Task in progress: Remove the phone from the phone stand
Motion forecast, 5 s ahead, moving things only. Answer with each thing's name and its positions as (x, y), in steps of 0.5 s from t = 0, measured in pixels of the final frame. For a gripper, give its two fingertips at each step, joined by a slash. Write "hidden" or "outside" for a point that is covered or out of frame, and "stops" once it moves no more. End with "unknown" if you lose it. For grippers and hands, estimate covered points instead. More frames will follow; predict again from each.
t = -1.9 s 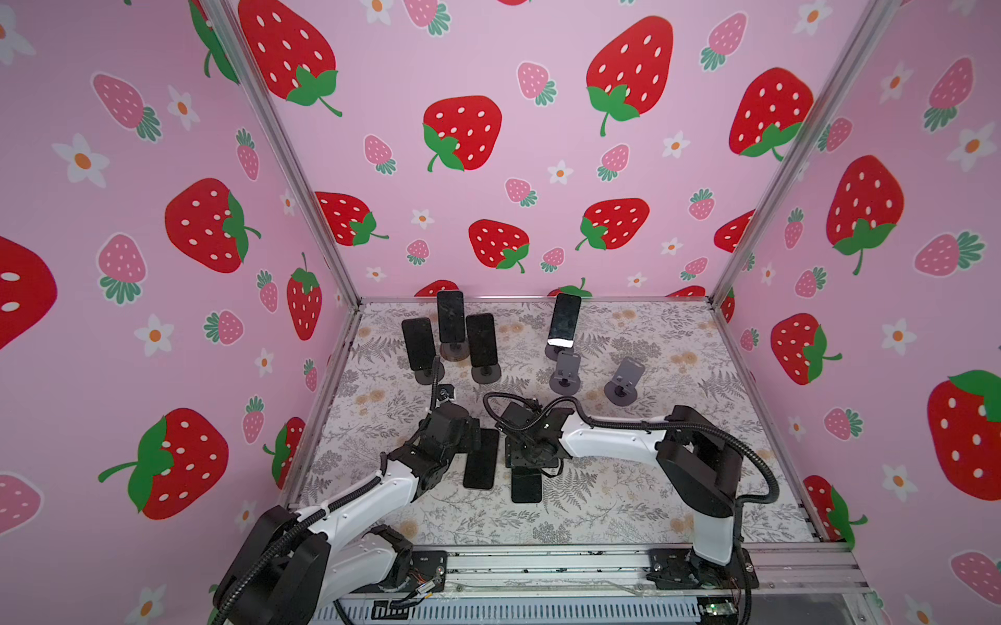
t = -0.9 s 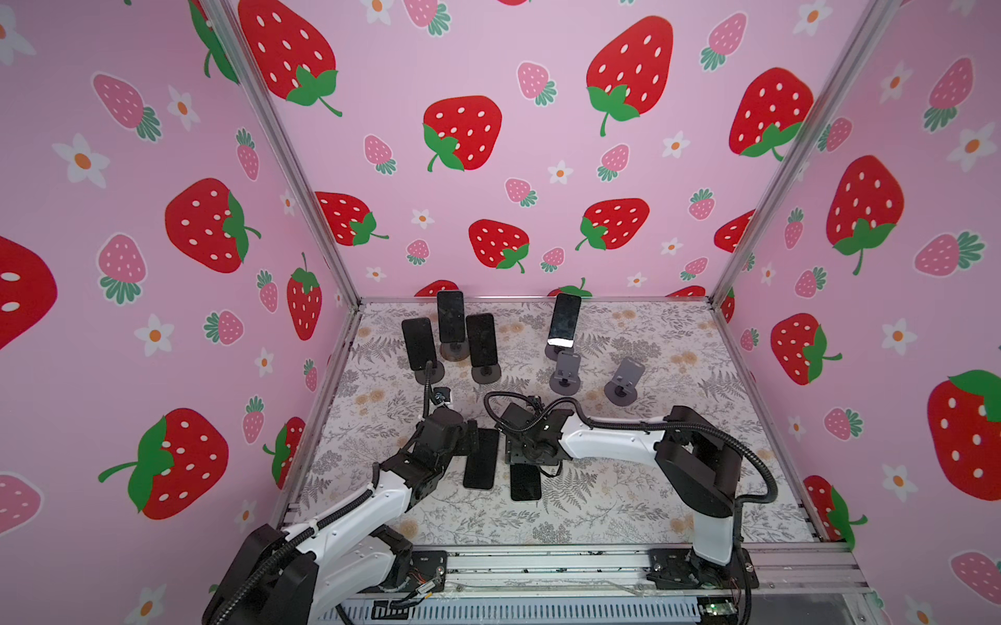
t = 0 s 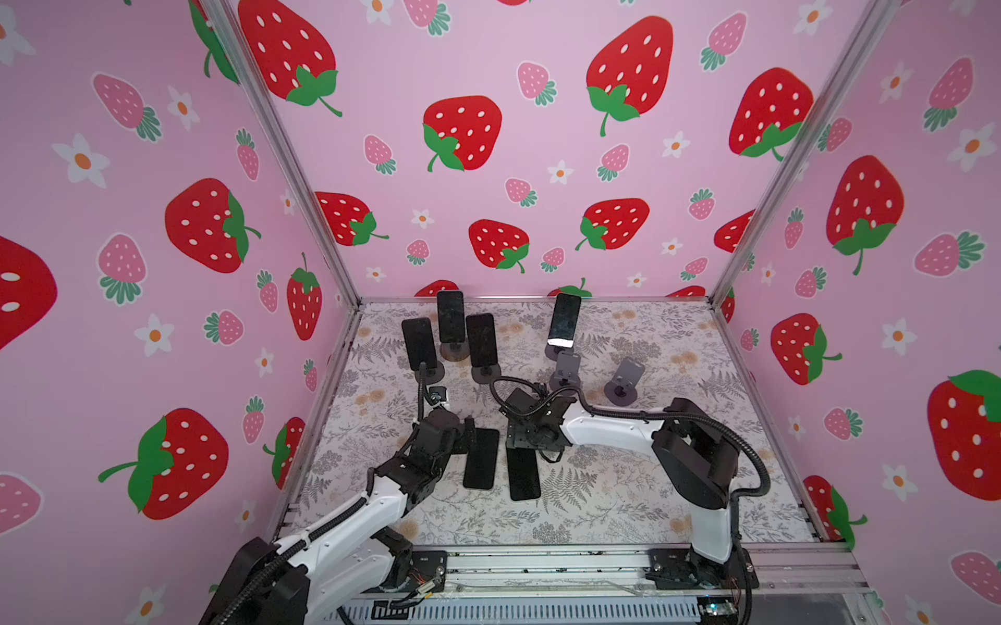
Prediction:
left gripper: (444, 434)/(472, 441) (452, 400)/(481, 404) (439, 366)/(468, 369) (408, 340)/(436, 344) (404, 325)/(430, 330) (405, 322)/(433, 323) (405, 317)/(436, 316) (404, 321)/(436, 319) (404, 330)/(437, 328) stops
right gripper: (508, 442)/(546, 445) (544, 412)/(564, 425) (575, 399)/(584, 419) (583, 412)/(590, 434) (571, 419)/(577, 442) stops

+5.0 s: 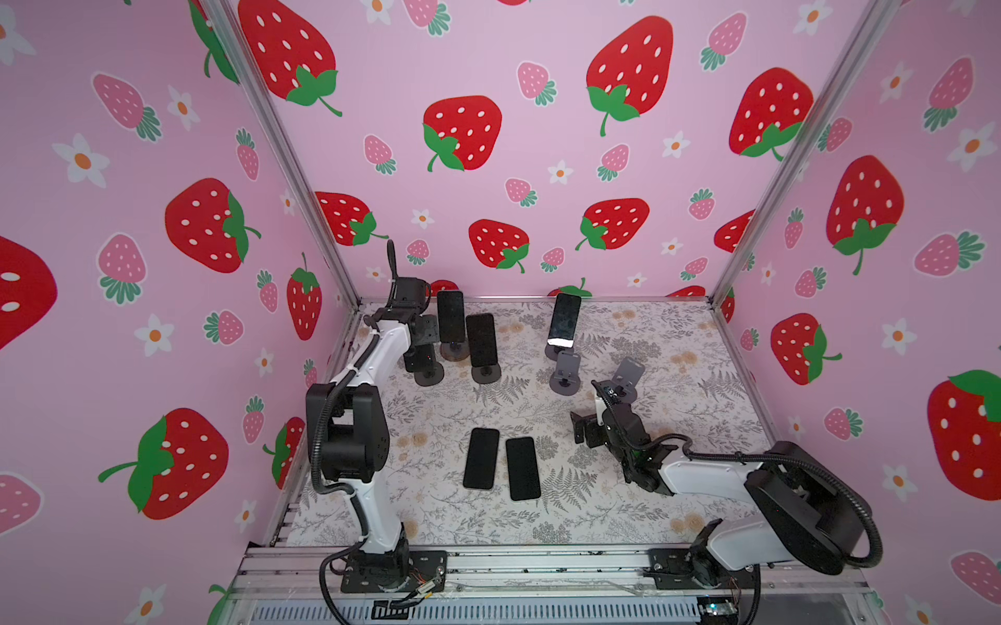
black phone: (482, 458) (482, 458) (482, 458) (482, 458) (482, 458) (482, 458) (481, 460) (479, 472) (477, 484) stops
black phone: (418, 345) (420, 351) (440, 376) (470, 394) (486, 396) (493, 395) (487, 399) (485, 411) (482, 423) stops
left gripper: (402, 336)/(435, 333) (403, 342)/(436, 338) (424, 366)/(457, 364) (455, 385)/(489, 385) (472, 387)/(507, 389) (479, 386)/(514, 389) (473, 390)/(508, 393) (470, 400)/(505, 403) (468, 411)/(502, 413) stops

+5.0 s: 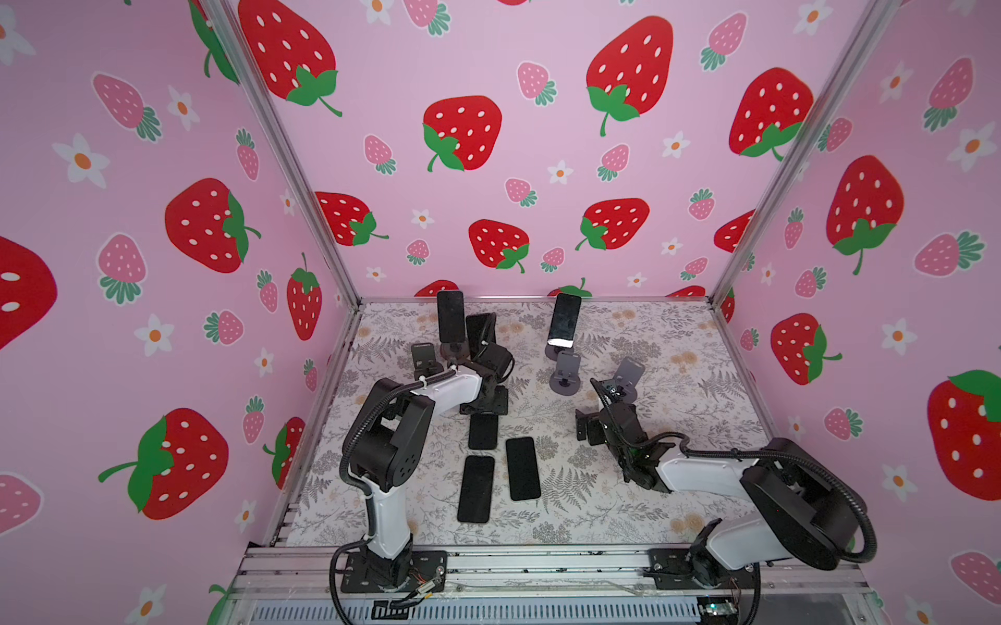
left gripper: (468, 409)/(504, 411) (468, 409)/(504, 411) (467, 409)/(504, 410) (466, 408)/(504, 409) (465, 408)/(504, 409) (465, 408)/(504, 409) (464, 408)/(504, 409) (461, 399)/(499, 401) (446, 363)/(482, 363) (452, 333)/(488, 333) (461, 327)/(497, 327)

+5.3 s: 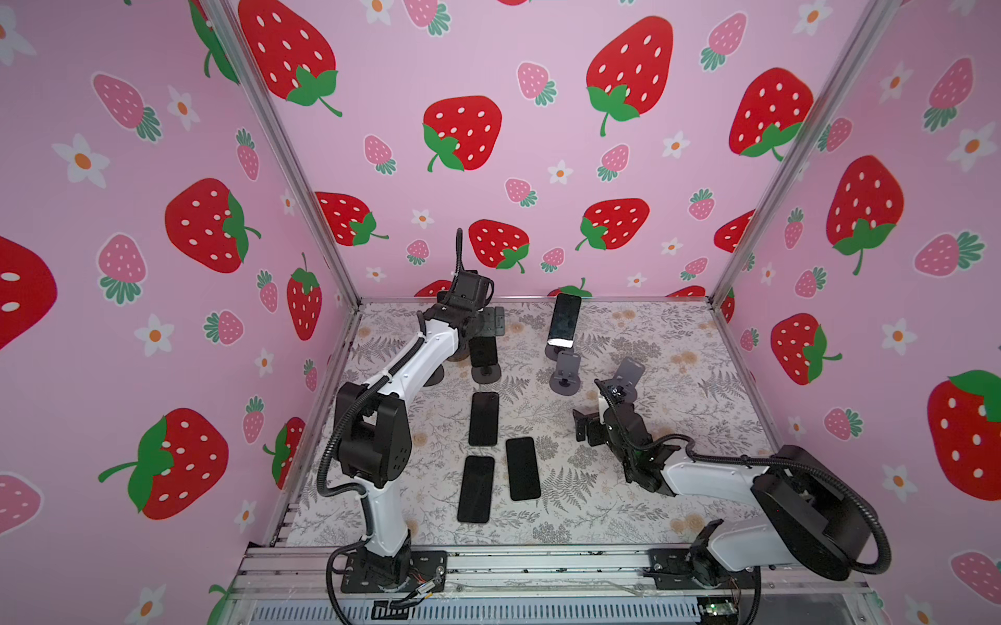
black phone: (482, 339) (482, 339) (482, 339) (481, 338) (480, 333) (490, 344) (505, 365) (519, 385) (521, 397) (520, 411) (519, 423)
left gripper: (466, 327)/(502, 327) (466, 333)/(502, 333) (466, 333)/(500, 333) (467, 332)/(500, 331) (465, 327)/(499, 325) (474, 336)/(507, 336) (489, 357)/(522, 358) (504, 377)/(537, 379) (505, 389)/(538, 389) (504, 401)/(538, 401) (504, 412)/(538, 412)

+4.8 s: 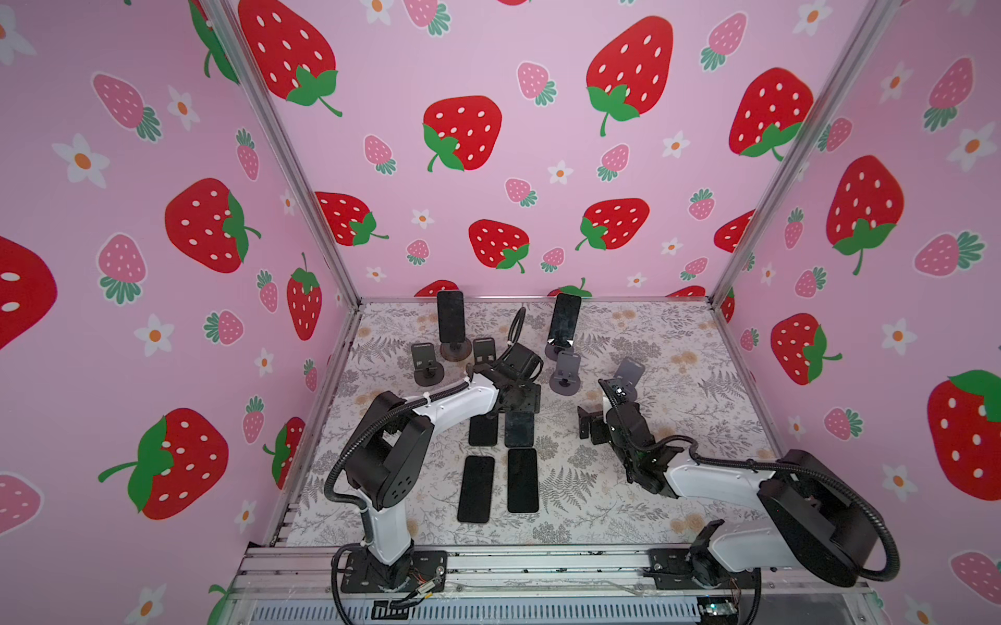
left gripper: (504, 408)/(538, 408) (504, 419)/(538, 419) (504, 422)/(539, 422) (505, 421)/(540, 421) (505, 420)/(540, 420) (504, 421)/(541, 421) (504, 422)/(541, 422) (502, 423)/(541, 423) (498, 409)/(536, 409) (457, 397)/(493, 397) (438, 387)/(471, 387)
right gripper: (579, 411)/(583, 436) (579, 411)/(583, 436) (579, 411)/(583, 436) (579, 411)/(583, 436) (579, 411)/(583, 436) (579, 411)/(583, 436) (579, 411)/(583, 436) (579, 411)/(583, 436) (580, 413)/(583, 438) (571, 395)/(574, 417) (557, 366)/(561, 387)

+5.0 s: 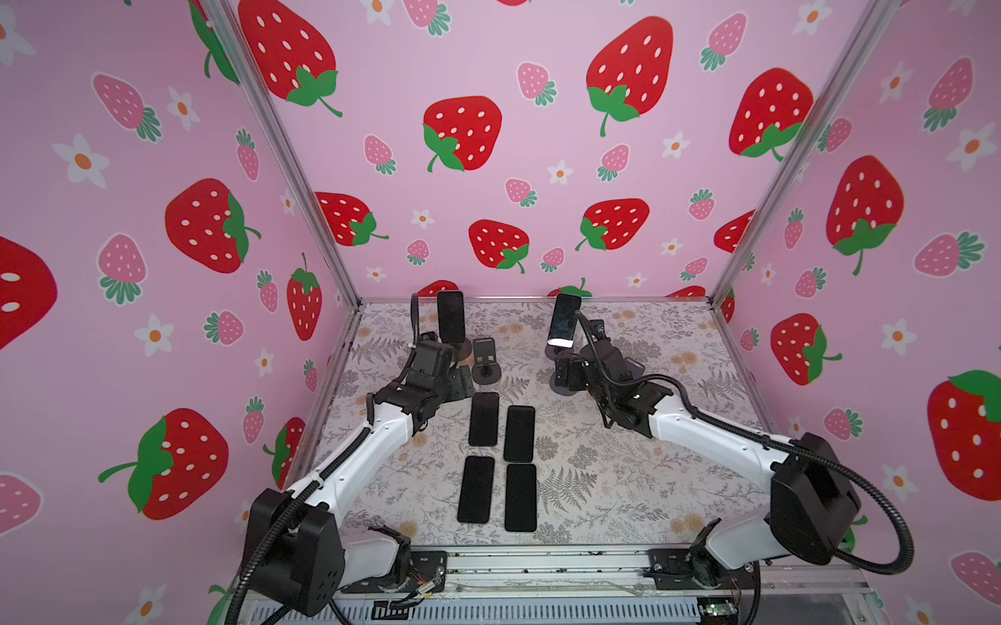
black phone: (450, 317) (450, 317) (450, 317) (450, 317) (450, 317) (450, 317) (450, 317) (450, 316) (446, 309) (457, 321) (490, 351)
left gripper: (438, 387)/(471, 387) (446, 344)/(480, 342) (441, 317)/(475, 317) (441, 303)/(477, 303) (436, 302)/(471, 300) (436, 311)/(471, 309) (436, 309)/(468, 307) (435, 306)/(467, 305) (430, 299)/(463, 298) (441, 311)/(473, 310) (475, 339)/(506, 341)
right gripper: (557, 366)/(561, 387) (569, 403)/(576, 428) (566, 419)/(576, 445) (565, 416)/(574, 444) (563, 416)/(572, 444) (561, 416)/(571, 444) (561, 416)/(571, 444) (561, 416)/(571, 444) (561, 416)/(570, 444) (574, 408)/(578, 436) (596, 406)/(600, 432)

